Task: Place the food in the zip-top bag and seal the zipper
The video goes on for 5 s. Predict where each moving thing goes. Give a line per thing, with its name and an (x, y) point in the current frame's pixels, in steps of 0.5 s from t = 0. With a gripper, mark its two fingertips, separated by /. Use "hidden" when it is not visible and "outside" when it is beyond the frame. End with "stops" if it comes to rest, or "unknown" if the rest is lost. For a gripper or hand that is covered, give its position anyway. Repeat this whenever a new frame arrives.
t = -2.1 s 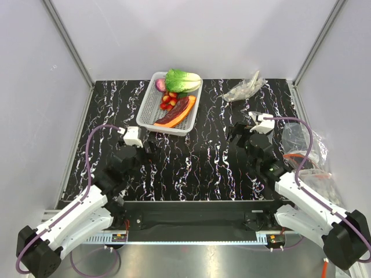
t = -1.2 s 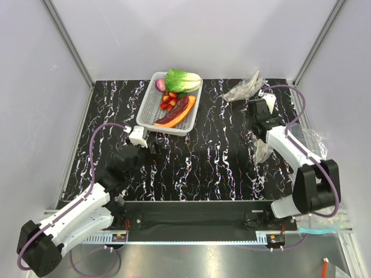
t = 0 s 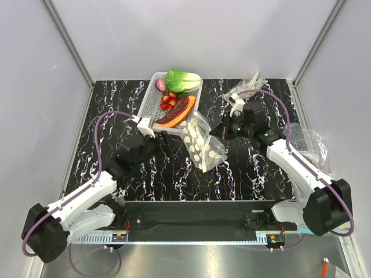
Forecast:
clear zip-top bag with white dots: (202, 142) (199, 150) (198, 151) (196, 152) (204, 155) (196, 165) (197, 165) (198, 160) (206, 147) (202, 142) (202, 139)
robot's left gripper: (166, 141)/(181, 143) (183, 133)/(187, 134) (187, 133)/(194, 134) (190, 131)/(190, 131) (191, 139)/(191, 139) (187, 147)/(187, 147) (189, 147)/(189, 147) (189, 143)/(189, 143) (186, 140)/(199, 141) (175, 149)/(186, 150) (179, 145)/(189, 146)
robot's right gripper: (211, 133)/(211, 133) (205, 139)/(205, 139) (203, 140)/(203, 140) (201, 142)/(202, 142) (204, 141)/(216, 138) (205, 143)/(220, 138) (200, 153)/(208, 149) (200, 159)/(200, 158) (203, 145)/(203, 145) (205, 140)/(205, 140) (204, 139)/(204, 139)

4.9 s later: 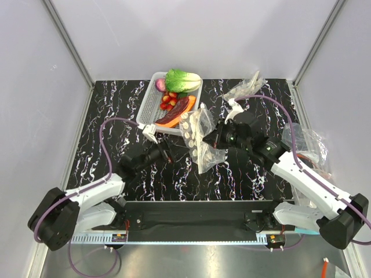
clear zip-top bag with white dots: (202, 139) (202, 140) (205, 142) (213, 140) (213, 138) (212, 139) (210, 141) (211, 142) (215, 140) (217, 134) (223, 131)
robot's left gripper: (178, 146)/(189, 148) (188, 139)/(188, 139) (177, 143)/(179, 143) (177, 134)/(189, 136) (192, 135)/(206, 137) (200, 130)/(208, 133) (200, 128)/(207, 129) (201, 127)/(205, 128) (211, 129)/(211, 129) (205, 130)/(205, 130) (206, 133)/(206, 133)
robot's right gripper: (204, 139)/(204, 139) (207, 140)/(207, 140) (231, 133)/(231, 133) (227, 132)/(227, 132) (222, 131)/(222, 131) (221, 131)/(221, 131) (219, 133)/(219, 133) (219, 134)/(219, 134) (220, 133)/(228, 133) (226, 131)/(242, 130) (248, 124)/(258, 125)

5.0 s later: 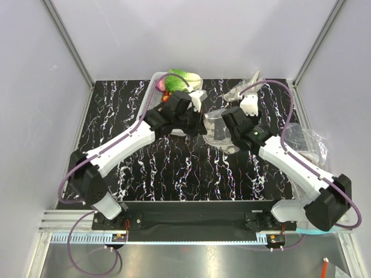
clear zip-top bag with white dots: (223, 131) (236, 141) (232, 146) (228, 146) (224, 145) (221, 145) (219, 144) (217, 145) stops
green lettuce head: (182, 81) (182, 81) (182, 81) (182, 81) (182, 81) (182, 81) (182, 81) (181, 79) (180, 75) (169, 92) (141, 150)
white perforated basket: (170, 104) (170, 104) (170, 104) (170, 104) (170, 104) (170, 104) (170, 104) (170, 102) (171, 97) stops
red berry cluster with leaf: (170, 100) (170, 100) (170, 100) (170, 100) (170, 100) (170, 100) hidden hidden (169, 92) hidden hidden
dark red and orange food slice: (177, 113) (177, 113) (177, 113) (177, 113) (177, 113) (177, 113) (177, 113) (177, 111) (179, 105) stops
robot's left gripper: (206, 133)/(206, 133) (222, 134)/(222, 134) (214, 136)/(214, 136) (199, 137)/(199, 137) (185, 137)/(199, 142) (163, 116)/(183, 119) (164, 92)/(180, 102) (171, 76)/(181, 91) (177, 79)/(177, 79) (171, 65)/(171, 65) (165, 80)/(167, 82)
robot's right gripper: (248, 124)/(258, 125) (239, 132)/(253, 131) (234, 138)/(241, 137) (224, 144)/(224, 144) (220, 142)/(220, 142) (220, 140)/(220, 140) (218, 140)/(218, 140) (214, 142)/(214, 142) (213, 142)/(213, 142) (215, 139)/(215, 139) (216, 140)/(216, 140)

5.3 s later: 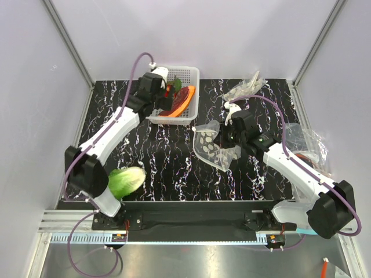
clear zip-top bag with white dots: (214, 145) (213, 145) (211, 146) (210, 147) (210, 147) (219, 143) (231, 141) (237, 142) (230, 144) (222, 146) (222, 149)
green lettuce head: (126, 181) (128, 179) (126, 175) (127, 176) (132, 173) (160, 163) (172, 157) (170, 157) (173, 157) (182, 155) (195, 159)
robot's left gripper: (146, 98)/(166, 102) (135, 133)/(156, 133) (134, 155)/(152, 164) (132, 158)/(149, 169) (144, 167)/(147, 168) (168, 142)/(182, 151) (164, 144)/(180, 156) (162, 149)/(176, 162) (167, 161)/(168, 161) (171, 156)/(173, 157) (190, 161)/(193, 162)
robot's right gripper: (215, 141)/(215, 141) (214, 141)/(214, 141) (214, 141)/(214, 141) (213, 142)/(213, 142) (213, 142)/(213, 142) (219, 140)/(219, 140) (238, 135)/(238, 135) (241, 138)/(241, 138) (230, 141)/(230, 141) (216, 144)/(216, 144) (211, 146)/(211, 146)

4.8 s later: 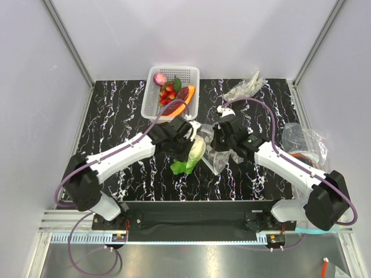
clear zip-top bag with white dots: (219, 147) (225, 152) (230, 153) (238, 152) (240, 152) (240, 152) (241, 151) (242, 151) (239, 147) (234, 147) (228, 148)
green lettuce head: (190, 156) (200, 162) (204, 164) (201, 162) (185, 151) (176, 146) (174, 146) (173, 145) (181, 156) (195, 167) (204, 169)
robot's left gripper: (184, 159)/(186, 160) (194, 165)/(196, 166) (198, 167)/(200, 168) (199, 166)/(201, 168) (179, 156)/(182, 157) (171, 151)/(173, 151) (169, 151)/(172, 151) (168, 151)/(170, 151) (173, 157)/(176, 158) (188, 169)/(190, 170) (197, 173)/(200, 174)
robot's right gripper: (212, 144)/(212, 144) (214, 151)/(214, 151) (217, 150)/(223, 150) (215, 150)/(222, 149) (213, 153)/(223, 151) (210, 156)/(220, 151) (217, 157)/(224, 152) (221, 155)/(228, 150) (227, 150)/(227, 150) (220, 146)/(220, 146) (216, 146)/(216, 146)

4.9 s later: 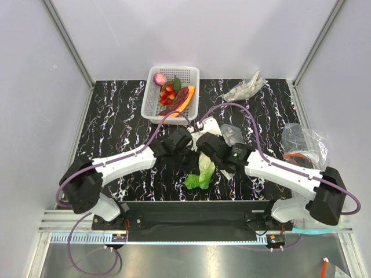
clear zip-top bag with white dots: (228, 148) (229, 148) (232, 151) (229, 159) (229, 159) (230, 161) (225, 163) (226, 167) (228, 170) stops
robot's left gripper: (196, 172)/(199, 173) (201, 172)/(203, 173) (201, 170)/(203, 171) (193, 167)/(203, 171) (196, 171)/(200, 173) (202, 166)/(202, 166) (195, 169)/(195, 169) (194, 174)/(194, 174) stops
robot's right gripper: (216, 147)/(216, 147) (214, 149)/(214, 149) (209, 160)/(209, 160) (207, 164)/(207, 164) (207, 165)/(207, 165) (206, 166)/(206, 166) (201, 162)/(202, 161) (196, 166)/(205, 161) (204, 153)/(221, 146) (207, 140)/(225, 137) (206, 141)/(218, 140)

